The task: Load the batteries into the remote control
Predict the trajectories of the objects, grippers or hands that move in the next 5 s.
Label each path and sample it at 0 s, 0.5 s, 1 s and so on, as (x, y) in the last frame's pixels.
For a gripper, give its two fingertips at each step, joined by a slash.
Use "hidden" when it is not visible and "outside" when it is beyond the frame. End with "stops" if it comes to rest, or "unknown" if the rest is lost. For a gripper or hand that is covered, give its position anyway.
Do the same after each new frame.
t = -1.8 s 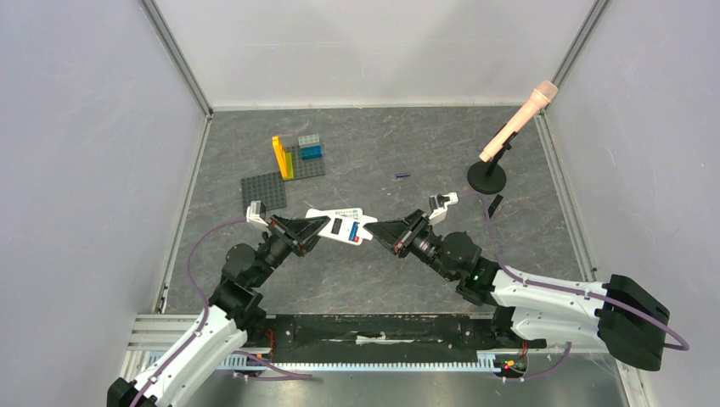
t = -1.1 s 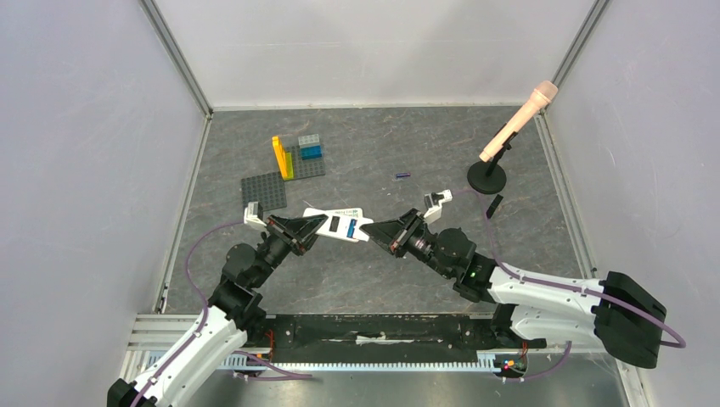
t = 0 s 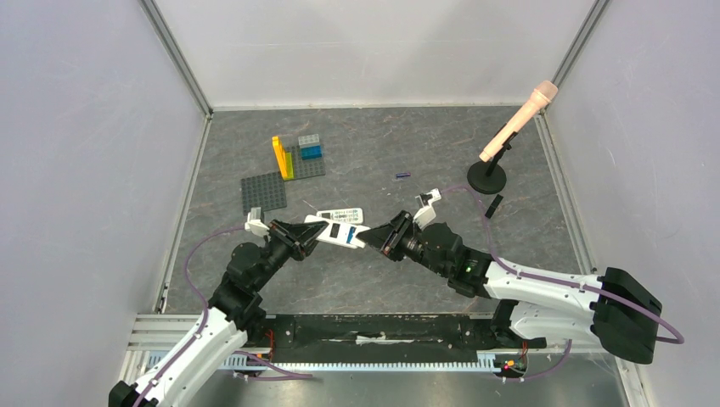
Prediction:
white remote control with battery compartment: (335, 232) (338, 234) (340, 237) (338, 245) (337, 252) (334, 257) stops
white battery cover: (361, 236) (364, 239) (368, 242) (373, 250) (379, 258) (381, 262) (377, 267) (373, 273) stops
robot's left gripper: (326, 224)/(326, 222) (327, 225)/(326, 223) (335, 229)/(335, 227) (339, 243)/(340, 241) (329, 245)/(333, 238) (306, 269)/(316, 252) (320, 264)/(335, 251) (318, 246)/(335, 239) (308, 244)/(327, 236) (307, 242)/(326, 235) (320, 245)/(337, 238)
robot's right gripper: (358, 236)/(361, 238) (359, 238)/(361, 240) (368, 240)/(368, 240) (379, 251)/(381, 251) (380, 260)/(382, 261) (379, 262)/(381, 262) (367, 262)/(368, 262) (353, 265)/(367, 262) (360, 274)/(378, 264) (366, 278)/(376, 271) (371, 277)/(379, 270)

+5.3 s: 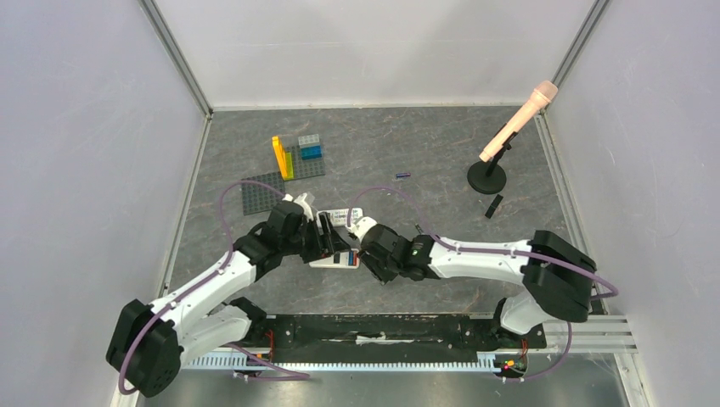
white battery cover: hidden hidden hidden hidden (357, 218) (352, 211) (344, 202) (336, 193) (338, 204) (340, 217) (344, 235)
robot's left gripper: (332, 252)/(348, 247) (349, 258)/(361, 254) (360, 261)/(362, 260) (363, 257)/(363, 257) (355, 223)/(355, 223) (342, 199)/(342, 199) (330, 188)/(330, 188) (328, 189)/(328, 189) (326, 192)/(326, 192) (335, 215)/(332, 206) (334, 227)/(342, 236)
robot's right gripper: (375, 273)/(383, 265) (364, 268)/(369, 260) (361, 271)/(366, 261) (356, 271)/(372, 251) (362, 244)/(378, 242) (355, 218)/(363, 217) (346, 206)/(351, 199) (337, 201)/(341, 196) (337, 193)/(337, 192) (340, 199)/(340, 199) (349, 238)/(349, 238)

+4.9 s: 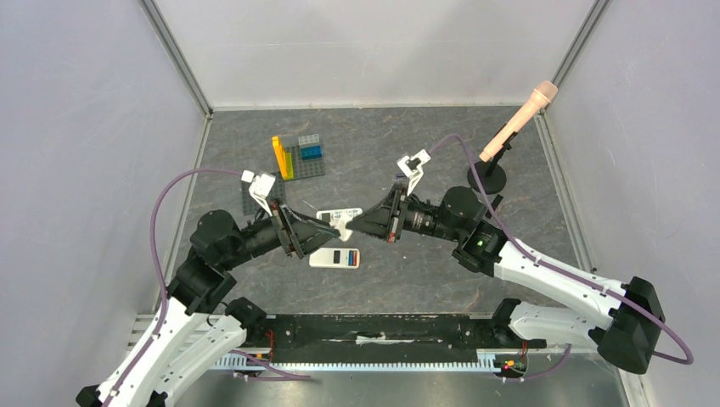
white battery cover: (342, 227) (348, 257) (352, 260) (355, 259) (358, 259) (360, 259) (357, 259) stops
robot's left gripper: (331, 224)/(339, 230) (346, 252)/(347, 254) (350, 260)/(350, 260) (353, 243)/(353, 243) (352, 235)/(352, 235) (331, 234)/(344, 234) (296, 260)/(314, 252) (294, 261)/(311, 252) (298, 260)/(315, 252) stops
robot's right gripper: (348, 223)/(348, 223) (352, 253)/(352, 253) (355, 258)/(354, 256) (362, 247)/(363, 240) (359, 241)/(358, 239) (358, 245)/(359, 245) (355, 265)/(356, 265) (349, 254)/(350, 254) stops

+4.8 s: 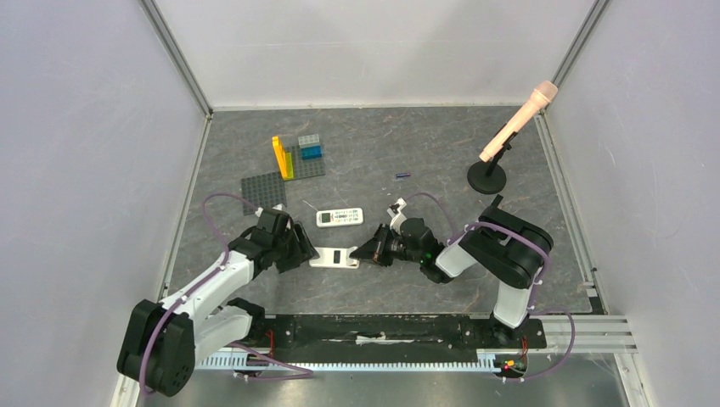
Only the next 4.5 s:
robot's left gripper: (300, 263)/(316, 254) (304, 260)/(318, 253) (306, 257)/(319, 251) (306, 257)/(319, 251) (306, 257)/(319, 251) (309, 256)/(321, 249) (311, 254)/(323, 248) (313, 253)/(321, 249) (314, 250)/(321, 246) (315, 242)/(321, 239)

